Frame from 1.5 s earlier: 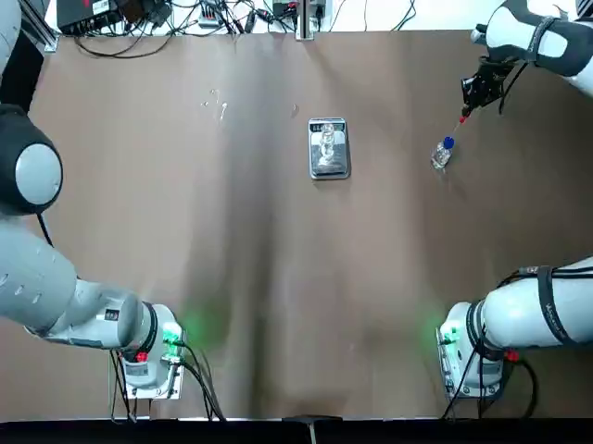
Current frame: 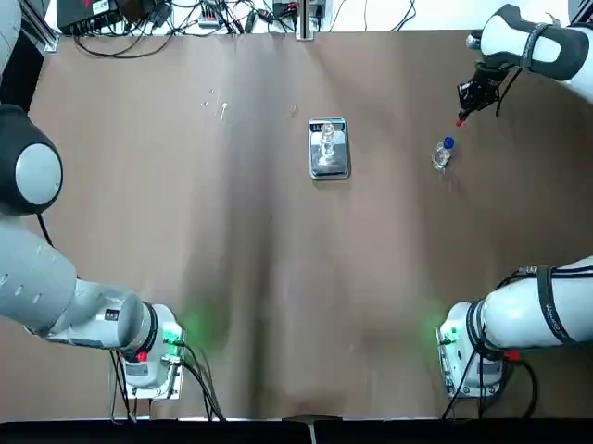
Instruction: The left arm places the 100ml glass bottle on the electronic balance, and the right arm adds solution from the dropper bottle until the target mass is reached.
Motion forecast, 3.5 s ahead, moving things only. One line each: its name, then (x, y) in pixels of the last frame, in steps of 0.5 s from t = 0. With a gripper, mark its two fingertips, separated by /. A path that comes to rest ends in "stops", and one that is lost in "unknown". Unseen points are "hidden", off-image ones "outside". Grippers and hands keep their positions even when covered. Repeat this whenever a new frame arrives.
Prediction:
dropper with red bulb: (456, 129) (457, 129) (456, 131) (453, 135) (450, 141) stops
right gripper: (459, 119)/(463, 121) (460, 119)/(465, 121) (459, 122)/(464, 124) (456, 125)/(463, 127) (452, 128)/(462, 130) (452, 113)/(466, 115) (465, 69)/(483, 71) (484, 37)/(507, 41)

